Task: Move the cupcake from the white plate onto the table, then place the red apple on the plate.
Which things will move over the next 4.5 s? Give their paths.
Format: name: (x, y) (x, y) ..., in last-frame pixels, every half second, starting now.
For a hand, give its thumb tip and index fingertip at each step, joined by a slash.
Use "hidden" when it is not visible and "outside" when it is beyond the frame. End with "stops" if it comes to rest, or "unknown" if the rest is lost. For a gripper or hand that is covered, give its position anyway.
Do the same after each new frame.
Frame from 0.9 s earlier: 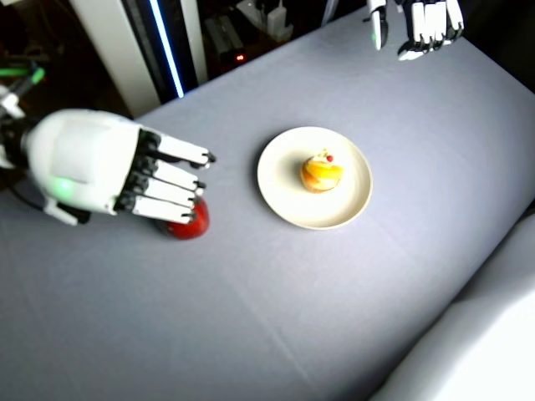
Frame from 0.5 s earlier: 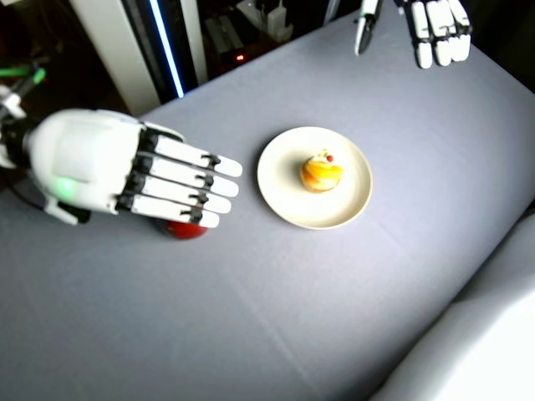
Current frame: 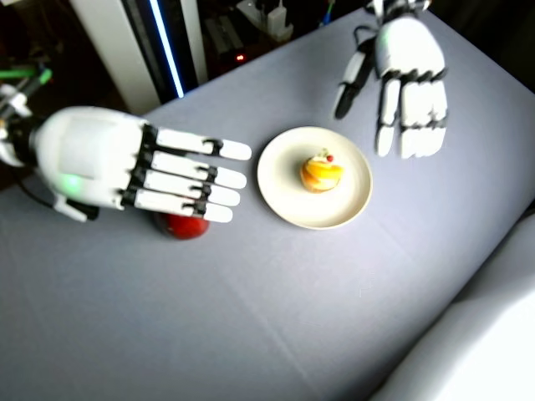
orange cupcake with cherry: (321, 173) (321, 173) (333, 161) (375, 112) stops
left white robot hand: (186, 152)/(250, 153) (187, 149)/(252, 159) (188, 147)/(251, 164) (190, 144)/(253, 163) (192, 144)/(251, 168) (190, 155)/(245, 177) (181, 180)/(235, 195) (182, 199)/(232, 207) (267, 155)/(308, 151) (316, 159)/(345, 155)
right white robot hand: (339, 118)/(382, 155) (321, 142)/(344, 183) (321, 148)/(334, 185) (361, 105)/(378, 131) (354, 99)/(387, 129) (349, 90)/(393, 118) (344, 76)/(396, 93) (341, 64)/(398, 72) (342, 60)/(399, 65) (344, 58)/(404, 59)

